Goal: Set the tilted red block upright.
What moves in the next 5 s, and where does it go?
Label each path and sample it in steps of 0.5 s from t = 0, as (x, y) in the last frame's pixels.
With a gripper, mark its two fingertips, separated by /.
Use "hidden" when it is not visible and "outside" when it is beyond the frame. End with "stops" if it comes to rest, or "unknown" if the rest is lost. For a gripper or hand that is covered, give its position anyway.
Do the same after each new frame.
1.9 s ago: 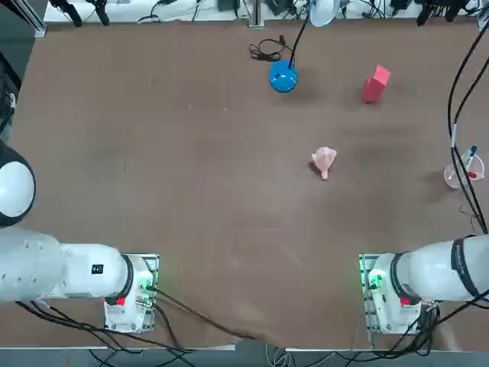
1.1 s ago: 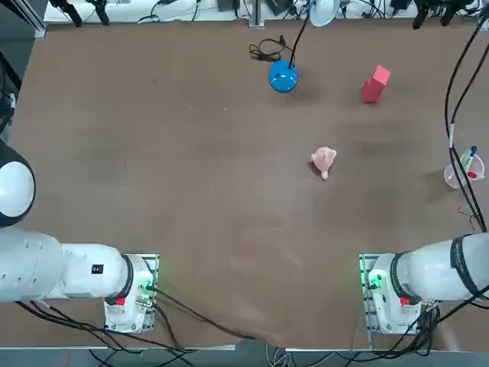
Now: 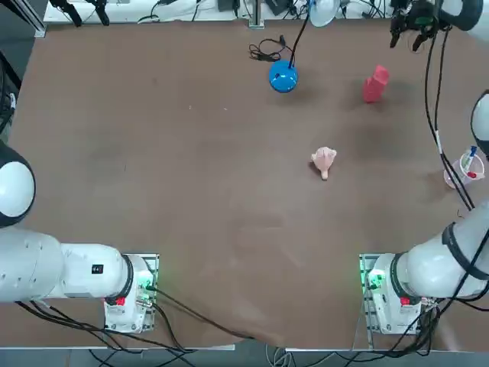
right gripper: (392, 47)/(414, 50) (384, 59)/(405, 66) (377, 64)/(396, 73) (376, 65)/(394, 76) (375, 67)/(392, 79) (374, 70)/(391, 82) (373, 71)/(389, 84) (372, 72)/(389, 85) (371, 75)/(388, 86) (371, 76)/(388, 86) (372, 75)/(390, 80)

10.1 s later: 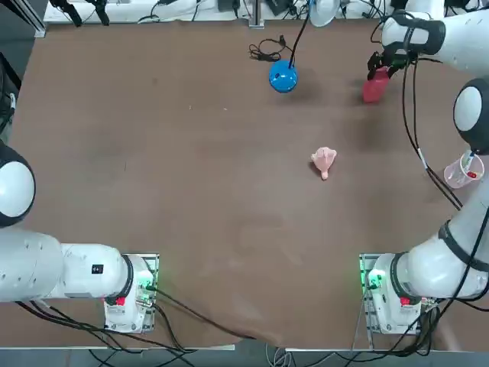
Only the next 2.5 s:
right gripper: (369, 80)/(389, 77) (369, 71)/(388, 70) (376, 51)/(396, 50) (390, 16)/(413, 13) (393, 8)/(416, 4) (392, 11)/(407, 15)

